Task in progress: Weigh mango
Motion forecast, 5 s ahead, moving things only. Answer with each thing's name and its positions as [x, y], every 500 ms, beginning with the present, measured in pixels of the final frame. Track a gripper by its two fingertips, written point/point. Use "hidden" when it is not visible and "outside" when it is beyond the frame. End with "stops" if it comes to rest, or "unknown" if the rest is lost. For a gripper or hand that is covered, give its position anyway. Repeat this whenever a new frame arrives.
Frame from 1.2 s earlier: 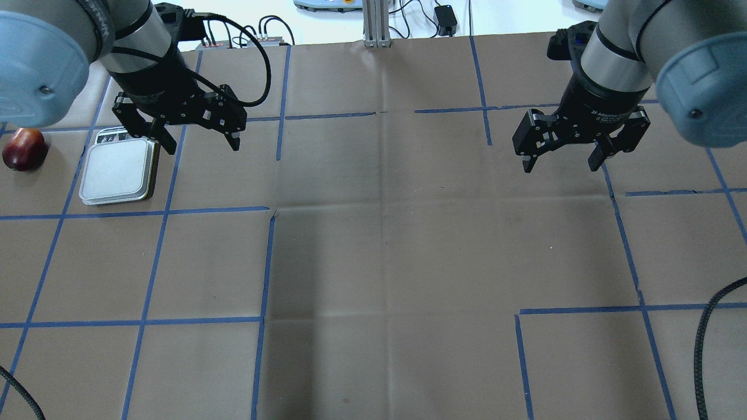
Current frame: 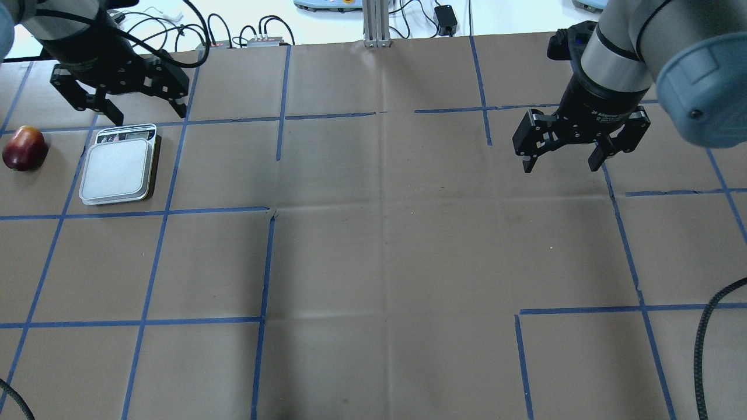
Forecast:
red mango: [25, 149] [25, 149] [25, 149] [25, 149] [25, 149] [25, 149] [25, 149] [23, 148] [6, 136] [12, 122] [82, 133]
robot's left gripper: [125, 123]/[183, 115] [7, 106]/[59, 98] outside outside outside outside/[25, 147] [10, 151]/[42, 149] [17, 150]/[42, 150] outside/[20, 136] [5, 122]/[32, 119] [80, 136]/[107, 131]

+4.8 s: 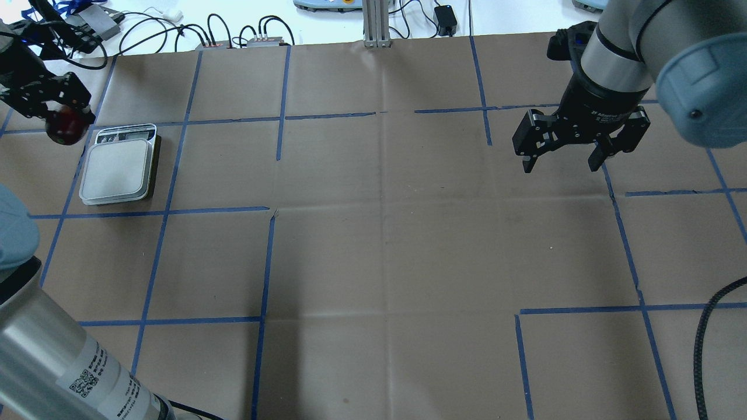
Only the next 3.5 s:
red mango: [67, 124] [95, 148] [98, 160] stops
robot's left gripper: [59, 127]/[87, 122] [91, 153]/[117, 149] [93, 164]/[119, 160] [71, 149]/[111, 144] [39, 126]/[89, 117] [94, 147]/[152, 132] [163, 167]/[221, 154] [174, 163]/[231, 152]

